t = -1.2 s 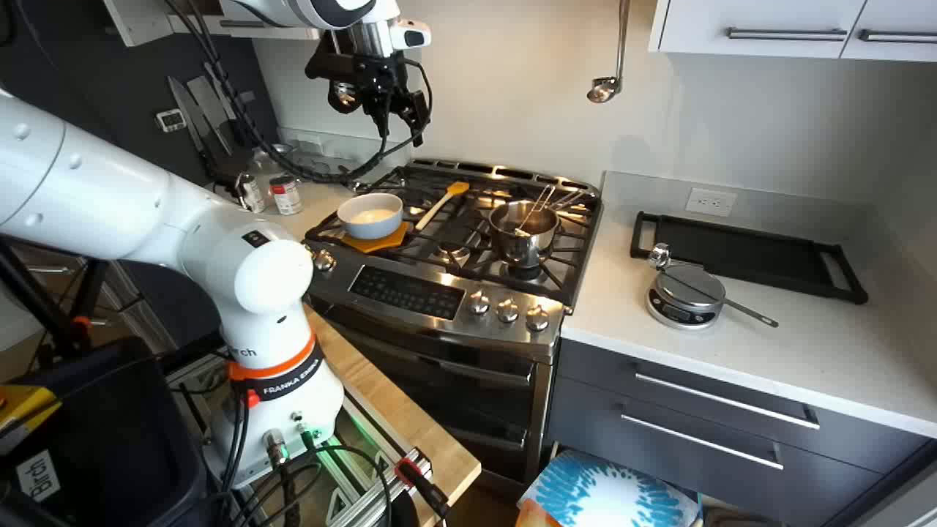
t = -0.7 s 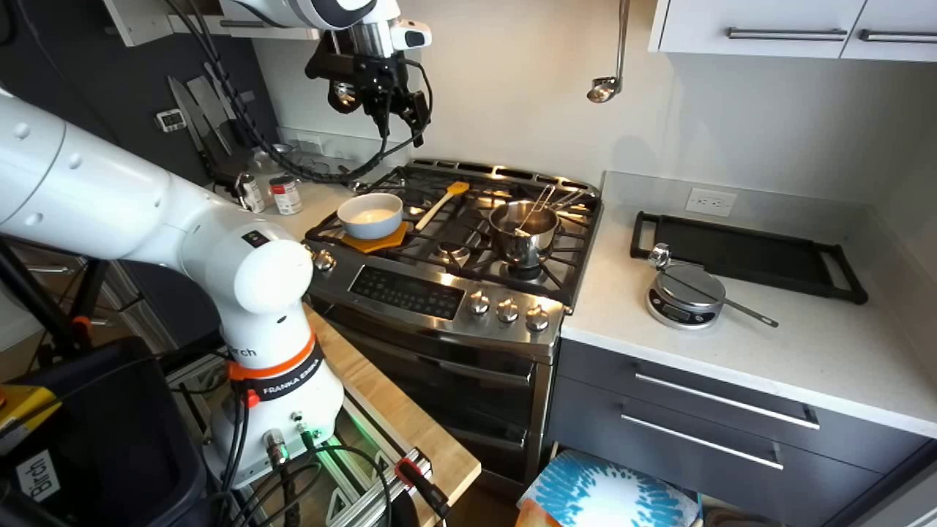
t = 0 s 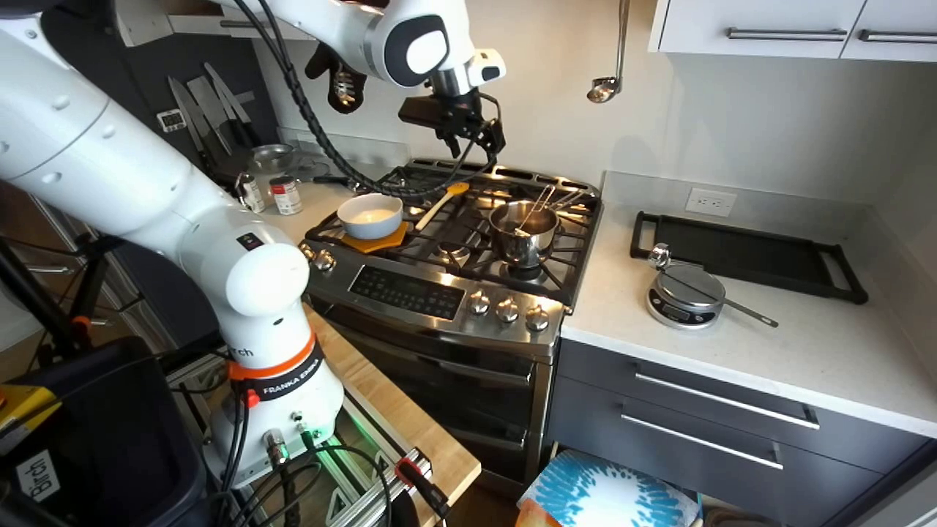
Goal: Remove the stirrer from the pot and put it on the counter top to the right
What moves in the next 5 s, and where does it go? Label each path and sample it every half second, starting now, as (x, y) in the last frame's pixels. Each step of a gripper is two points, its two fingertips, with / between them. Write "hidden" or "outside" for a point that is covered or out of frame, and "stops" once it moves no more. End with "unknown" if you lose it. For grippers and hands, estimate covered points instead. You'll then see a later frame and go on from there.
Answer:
metal wire stirrer: (534, 211) (534, 211) (534, 211) (534, 211) (528, 215) (525, 225) (524, 229) (523, 223) (523, 222) (524, 229) (528, 221)
gripper: (494, 166)/(460, 158) (515, 222)/(483, 205) (536, 235)/(505, 218) (546, 228)/(514, 212) (543, 216)/(512, 204) (537, 227)/(523, 222) (533, 229)/(522, 224) (533, 222)/(517, 216) (528, 224)/(513, 219) (525, 230)/(524, 230) (524, 220)/(523, 220)

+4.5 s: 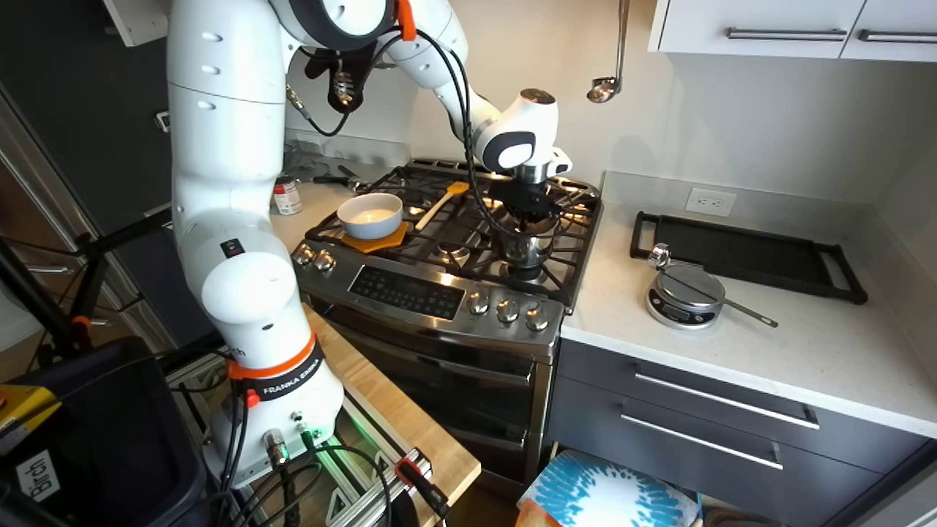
metal wire stirrer: (524, 230) (528, 220) (532, 211) (543, 230) (555, 255) (576, 283) (593, 288) (625, 290) stops
gripper: (525, 230)/(524, 230) (524, 218)/(523, 218) (542, 186)/(541, 186) (568, 193)/(567, 193) (568, 243)/(567, 243) (586, 273)/(584, 273) (598, 276)/(597, 276) (629, 280)/(628, 280) (633, 273)/(624, 274) (648, 240)/(616, 241) (640, 211)/(602, 211)

